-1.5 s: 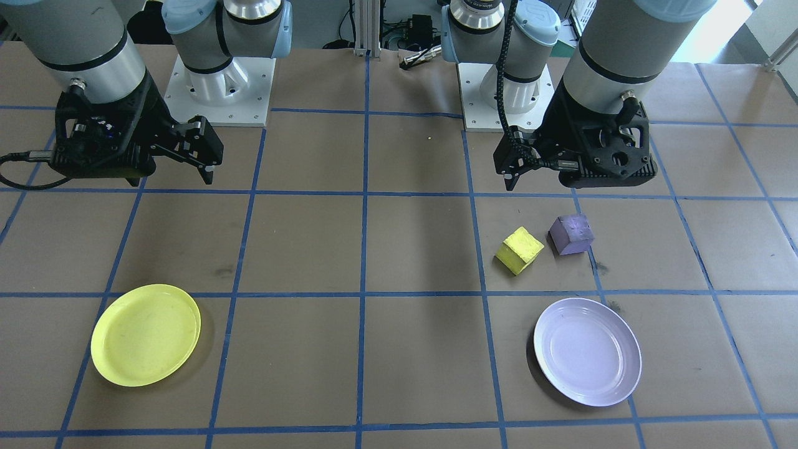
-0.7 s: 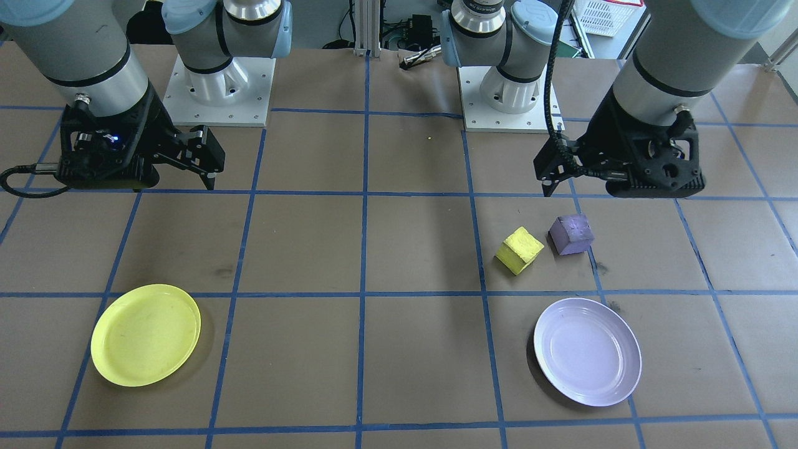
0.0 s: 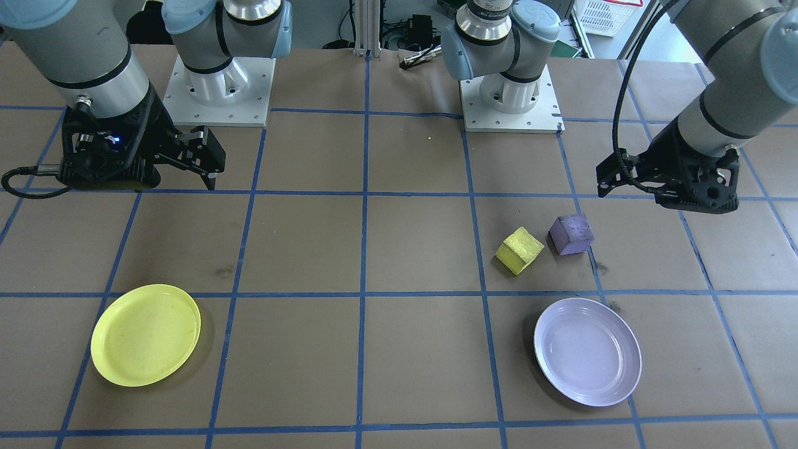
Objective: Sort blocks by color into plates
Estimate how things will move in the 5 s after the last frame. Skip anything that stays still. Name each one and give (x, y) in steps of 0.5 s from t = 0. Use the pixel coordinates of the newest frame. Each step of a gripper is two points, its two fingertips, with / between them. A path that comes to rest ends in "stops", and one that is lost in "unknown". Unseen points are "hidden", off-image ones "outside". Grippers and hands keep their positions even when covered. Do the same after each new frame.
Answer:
purple block: (571, 233) (571, 233) (571, 233) (571, 233) (585, 233) (600, 233) (614, 250) (627, 310) (621, 333) (611, 346) (601, 359)
robot's left gripper: (657, 198)/(604, 192) (629, 211)/(585, 211) (615, 233)/(576, 239) (606, 234)/(568, 241) (576, 233)/(574, 234) (582, 232)/(582, 232) (630, 237)/(630, 237) (635, 307)/(635, 307) (637, 344)/(621, 343) (642, 351)/(595, 346) (644, 340)/(595, 337)

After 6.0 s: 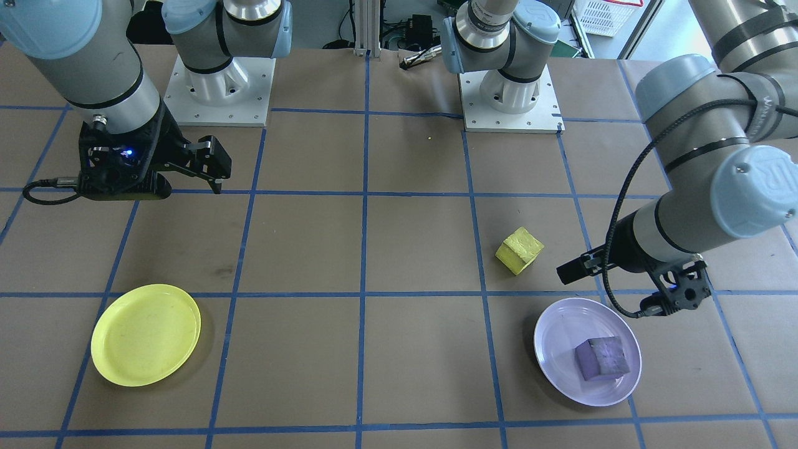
yellow block: (519, 249) (519, 249) (519, 249) (519, 250) (519, 250) (515, 250) (503, 247) (431, 237) (362, 239) (341, 247) (331, 254)
robot's left gripper: (609, 258)/(564, 277) (565, 239)/(527, 258) (551, 243)/(514, 261) (544, 246)/(507, 262) (527, 249)/(512, 255) (521, 251)/(518, 252) (511, 245)/(511, 245) (430, 232)/(430, 232) (366, 234)/(356, 233) (359, 239)/(314, 234) (352, 238)/(306, 231)
robot's right gripper: (217, 189)/(153, 190) (218, 188)/(154, 190) (209, 188)/(146, 189) (209, 189)/(145, 189) (209, 189)/(145, 189) (209, 190)/(145, 190) (209, 190)/(145, 190) (209, 191)/(145, 191) (210, 190)/(146, 191) (209, 196)/(147, 196) (201, 206)/(138, 205)

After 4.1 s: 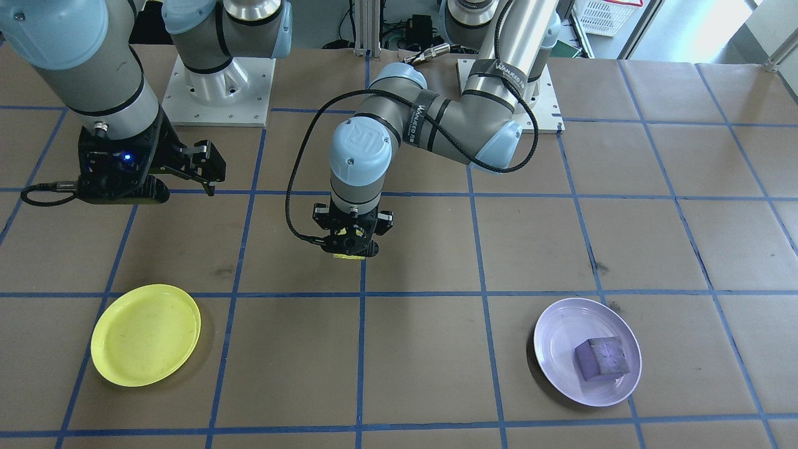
yellow block: (349, 241) (339, 248) (329, 256) stops
robot's left gripper: (366, 236)/(337, 233) (358, 240)/(313, 234) (352, 238)/(305, 231) (407, 247)/(357, 237) (487, 228)/(424, 217) (527, 167)/(454, 156) (539, 143)/(462, 133) stops
robot's right gripper: (210, 190)/(147, 191) (207, 199)/(145, 199) (200, 207)/(137, 205) (203, 205)/(140, 204) (232, 205)/(172, 214) (267, 207)/(214, 224) (313, 222)/(263, 228) (338, 232)/(291, 233) (349, 239)/(304, 241) (351, 242)/(309, 244) (333, 255)/(333, 255)

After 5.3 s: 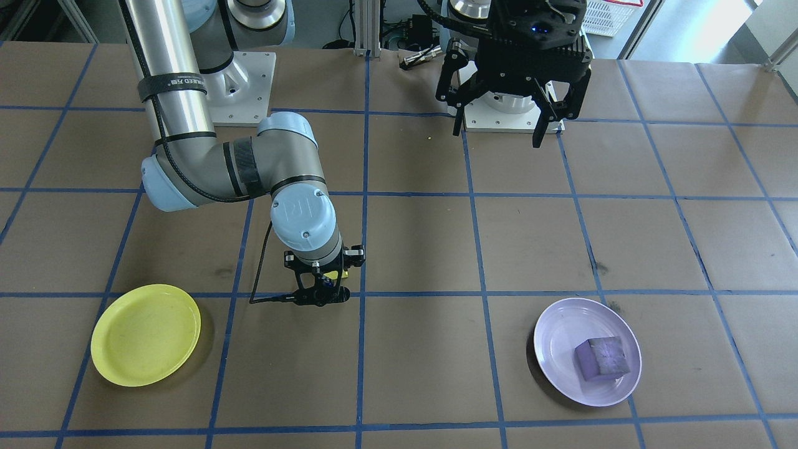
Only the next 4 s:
yellow block: (330, 264) (291, 283) (216, 309) (159, 331) (152, 341) (146, 352) stops
robot's left gripper: (533, 141)/(459, 131) (534, 136)/(461, 126) (533, 137)/(461, 127) (531, 138)/(459, 128) (532, 132)/(460, 122) (532, 132)/(460, 121) (531, 131)/(459, 120) (531, 132)/(460, 121) (536, 124)/(465, 114)
robot's right gripper: (332, 267)/(332, 267) (316, 280)/(316, 280) (213, 313)/(213, 313) (148, 334)/(148, 334) (169, 333)/(119, 344) (165, 332)/(107, 344) (153, 306)/(90, 318) (177, 237)/(111, 240) (219, 194)/(152, 198)

